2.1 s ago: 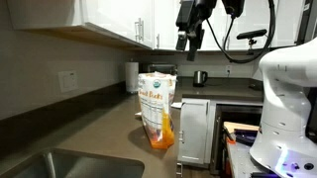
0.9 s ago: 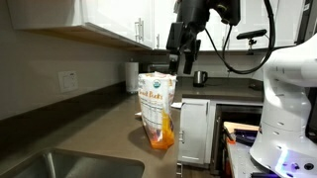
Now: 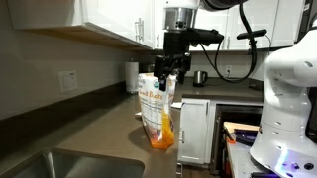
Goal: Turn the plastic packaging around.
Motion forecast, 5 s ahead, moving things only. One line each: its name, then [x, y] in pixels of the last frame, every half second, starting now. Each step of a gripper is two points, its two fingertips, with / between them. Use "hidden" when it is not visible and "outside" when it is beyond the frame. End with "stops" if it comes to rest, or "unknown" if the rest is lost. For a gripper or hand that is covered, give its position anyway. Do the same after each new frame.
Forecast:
white and orange plastic snack bag: [157, 109] [157, 109] [156, 107] [156, 105] [157, 103] [157, 101] [158, 100] [160, 100] [157, 102] stops
gripper: [180, 84]/[163, 90] [179, 82]/[162, 89] [173, 84]/[164, 89] [168, 84]/[167, 85] [168, 80]/[168, 80] [169, 79]/[169, 79] [171, 81]/[171, 81] [174, 83]/[174, 83] [168, 81]/[168, 81] [166, 69]/[165, 75] [163, 60]/[158, 66]

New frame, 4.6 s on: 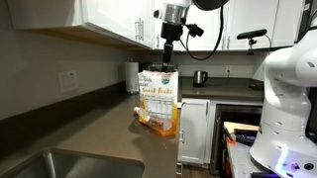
gripper: [165, 65]/[164, 71] [163, 62]/[156, 68] [154, 70]/[140, 74] [150, 62]/[134, 65] [156, 69]/[139, 71] [153, 75]/[141, 75] [153, 75]/[135, 74] [149, 72]/[133, 70] [145, 81]/[139, 81] [138, 84]/[138, 84] [138, 80]/[138, 80]

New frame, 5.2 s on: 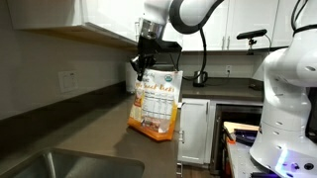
gripper: [140, 80]/[140, 80] [142, 88]/[141, 88] [142, 93]/[142, 93] [146, 90]/[146, 92] [149, 73]/[150, 80] [156, 57]/[153, 64] [174, 55]/[170, 62] [187, 63]/[183, 68] [200, 71]/[195, 74] [196, 76]/[193, 77] [189, 83]/[191, 86]

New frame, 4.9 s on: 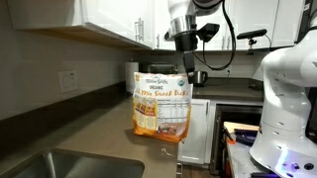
white and orange plastic snack bag: [162, 106] [162, 106] [156, 104] [146, 102] [142, 103] stops
gripper: [190, 81]/[192, 84] [187, 84]/[190, 87] [182, 82]/[182, 82] [173, 78]/[174, 78] [165, 75]/[167, 78] [163, 68]/[167, 77] [160, 58]/[163, 68] [150, 55]/[152, 61] [130, 65]/[129, 74] [117, 72]/[115, 84] [113, 65]/[112, 79]

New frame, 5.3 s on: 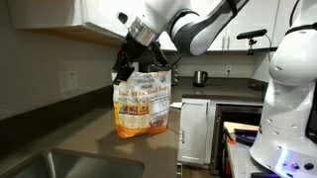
white and orange plastic snack bag: [142, 104] [142, 104] [142, 104] [144, 103] [146, 103] [148, 102] [148, 100] [149, 99] [152, 100] [153, 103] [149, 105]
gripper: [115, 70]/[115, 83] [117, 78]/[117, 85] [117, 73]/[117, 84] [121, 69]/[122, 82] [130, 84]/[130, 89] [130, 87]/[130, 87] [133, 84]/[133, 84] [136, 78]/[136, 78] [141, 80]/[141, 80] [142, 83]/[142, 83] [138, 83]/[138, 83]

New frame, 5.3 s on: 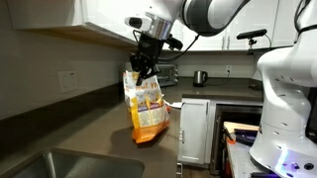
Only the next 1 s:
gripper: [138, 85]/[138, 85] [139, 77]/[149, 83] [159, 53]/[180, 57]

